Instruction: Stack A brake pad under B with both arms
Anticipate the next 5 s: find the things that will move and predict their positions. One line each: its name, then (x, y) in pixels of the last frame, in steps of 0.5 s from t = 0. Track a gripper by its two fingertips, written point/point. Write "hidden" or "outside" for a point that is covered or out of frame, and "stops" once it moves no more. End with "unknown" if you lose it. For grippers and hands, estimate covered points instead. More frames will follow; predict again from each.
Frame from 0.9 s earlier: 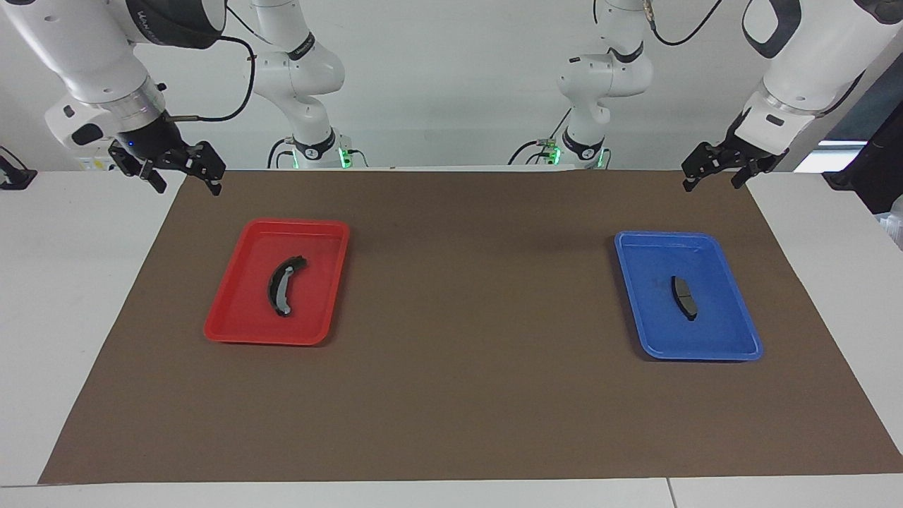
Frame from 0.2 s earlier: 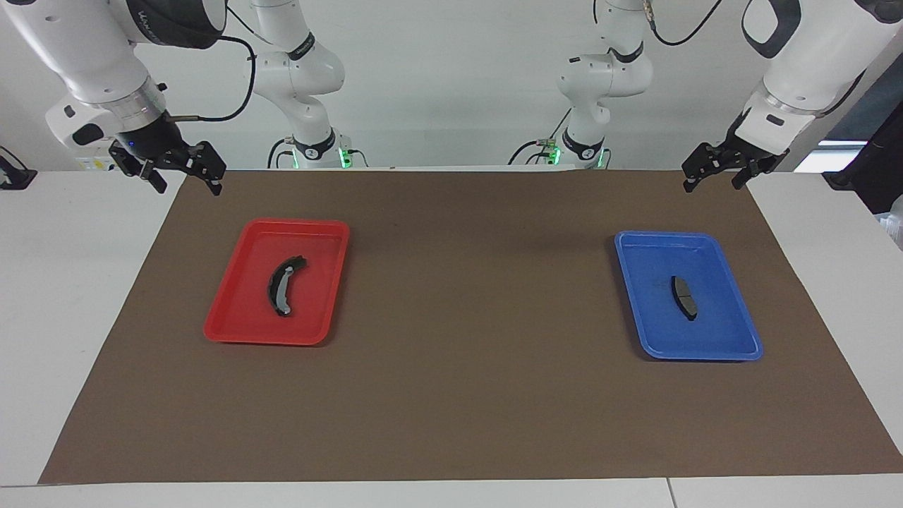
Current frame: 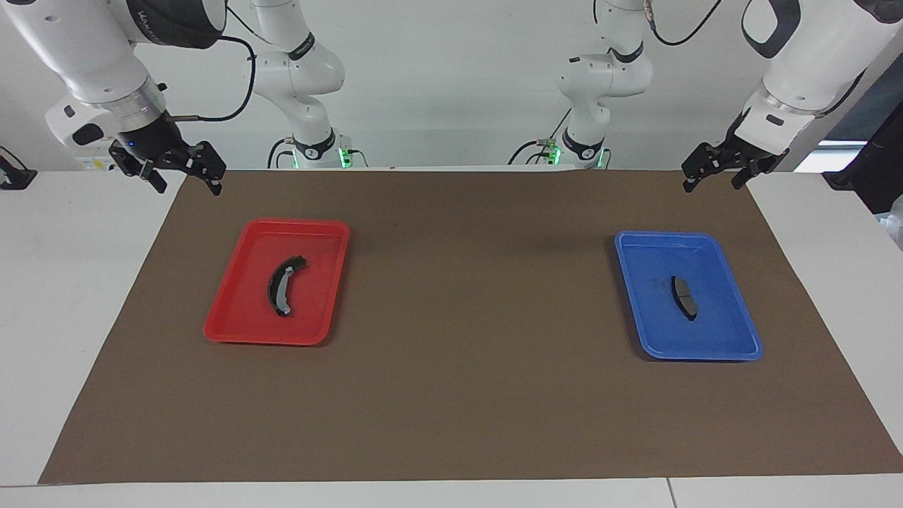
curved black and grey brake shoe: (285, 285) (285, 285) (285, 285) (285, 285) (285, 285) (285, 285) (280, 284) (267, 282) (263, 280) (265, 279) (344, 273)
small dark brake pad: (684, 296) (684, 296) (684, 296) (684, 296) (684, 296) (684, 295) (684, 290) (578, 292) (519, 292) stops
robot's left gripper: (691, 188)/(737, 184) (693, 201)/(739, 198) (699, 243)/(743, 243) (692, 290)/(731, 289) (675, 296)/(707, 295) (676, 292)/(692, 291) (680, 281)/(697, 281) (572, 284)/(588, 284) (504, 285)/(520, 284) (498, 285)/(530, 284) (565, 277)/(604, 274)
robot's right gripper: (165, 189)/(216, 192) (165, 201)/(216, 204) (212, 245)/(256, 245) (251, 283)/(291, 283) (261, 289)/(297, 289) (271, 292)/(289, 292) (268, 291)/(286, 291) (252, 289)/(271, 288) (252, 284)/(271, 283) (253, 283)/(273, 283) (321, 278)/(341, 276)

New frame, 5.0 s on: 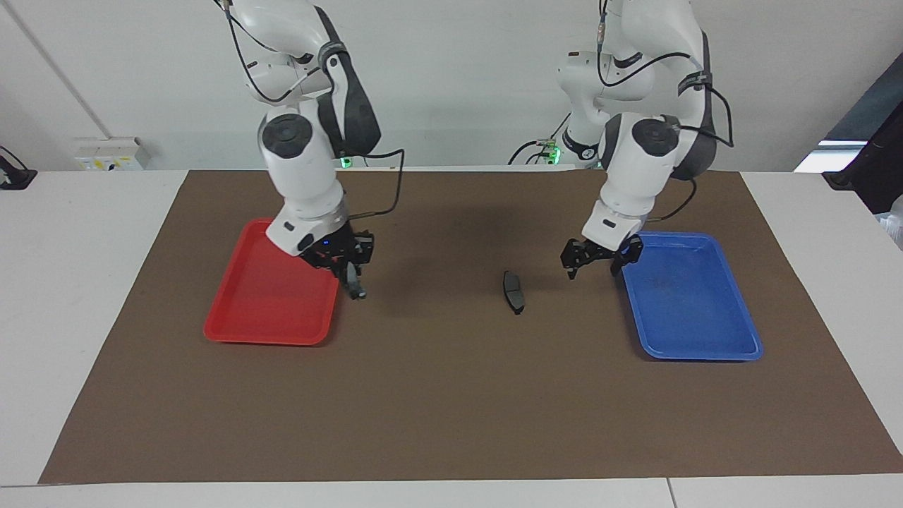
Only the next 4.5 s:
curved black and grey brake shoe: (350, 272) (457, 264) (495, 275) (515, 286) stops
robot's left gripper: (572, 275)/(611, 272) (667, 232)/(710, 231) (701, 191)/(749, 189) stops
robot's right gripper: (331, 276)/(351, 274) (443, 270)/(462, 267) (497, 292)/(514, 288) (499, 297)/(515, 292) (499, 297)/(515, 293) (488, 308)/(522, 298) (440, 295)/(484, 289) (285, 255)/(334, 259) (162, 199)/(212, 202) (158, 186)/(207, 188)

